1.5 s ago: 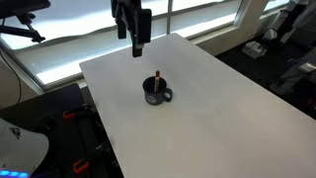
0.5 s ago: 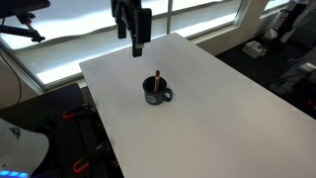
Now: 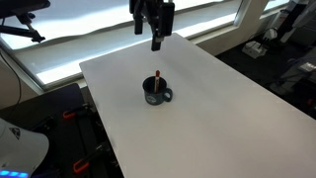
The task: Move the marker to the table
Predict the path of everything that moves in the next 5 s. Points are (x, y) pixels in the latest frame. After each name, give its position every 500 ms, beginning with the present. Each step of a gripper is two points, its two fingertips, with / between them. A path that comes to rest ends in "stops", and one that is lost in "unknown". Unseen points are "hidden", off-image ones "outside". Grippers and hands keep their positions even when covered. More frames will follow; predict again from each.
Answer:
gripper: (156, 49)/(140, 34) (168, 45)/(150, 32) (168, 46)/(151, 33) (167, 49)/(149, 36) (160, 53)/(142, 41) (162, 53)/(144, 41) (172, 55)/(154, 43) (172, 56)/(155, 43) (175, 57)/(158, 45) (166, 63)/(150, 51) (166, 66)/(150, 54)

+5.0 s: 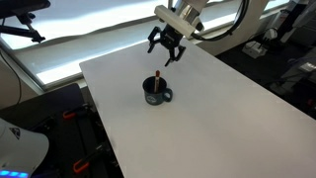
gripper: (166, 66)/(150, 54) (164, 72)/(149, 60) (164, 75)/(149, 62) (162, 78)/(148, 65) (160, 78)/(148, 68) (155, 76)/(151, 73) (154, 76)/(153, 75) (157, 78)/(151, 72) (160, 79)/(150, 70) (165, 78)/(150, 66) (163, 79)/(149, 66)

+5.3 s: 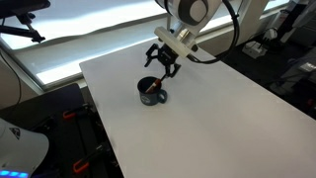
marker with red cap: (152, 88) (150, 88) (149, 88) (147, 88) (143, 88) (140, 88) stops
dark teal mug: (151, 91) (150, 91) (149, 91) (148, 91) (143, 92) (140, 92) stops
gripper: (161, 81)/(147, 68) (160, 82)/(146, 69) (158, 82)/(144, 69) (155, 84)/(141, 70) (150, 83)/(142, 75) (147, 82)/(144, 78) (146, 80)/(146, 80) (147, 82)/(143, 78) (153, 85)/(140, 72) (153, 85)/(139, 70) (150, 87)/(136, 73)

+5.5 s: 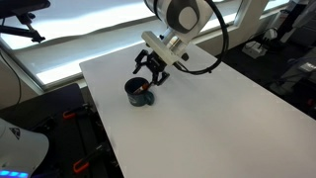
marker with red cap: (139, 89) (139, 89) (139, 89) (140, 89) (140, 89) (139, 89) (138, 89) (139, 89) (143, 85) (149, 78) (155, 73)
gripper: (147, 88)/(135, 75) (147, 88)/(136, 75) (144, 87)/(137, 78) (142, 85)/(138, 80) (153, 89)/(140, 76) (151, 88)/(142, 78) (147, 85)/(145, 83) (147, 85)/(145, 83) (152, 81)/(150, 79) (158, 72)/(156, 70) (164, 63)/(161, 61)

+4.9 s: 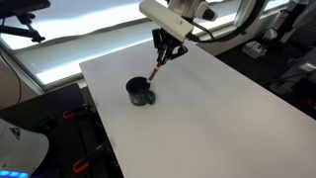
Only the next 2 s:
marker with red cap: (155, 72) (158, 78) (159, 97) (156, 100) (154, 101)
gripper: (163, 64)/(160, 62) (166, 71)/(164, 69) (167, 92)/(164, 89) (165, 96)/(163, 94) (162, 94)/(159, 92)

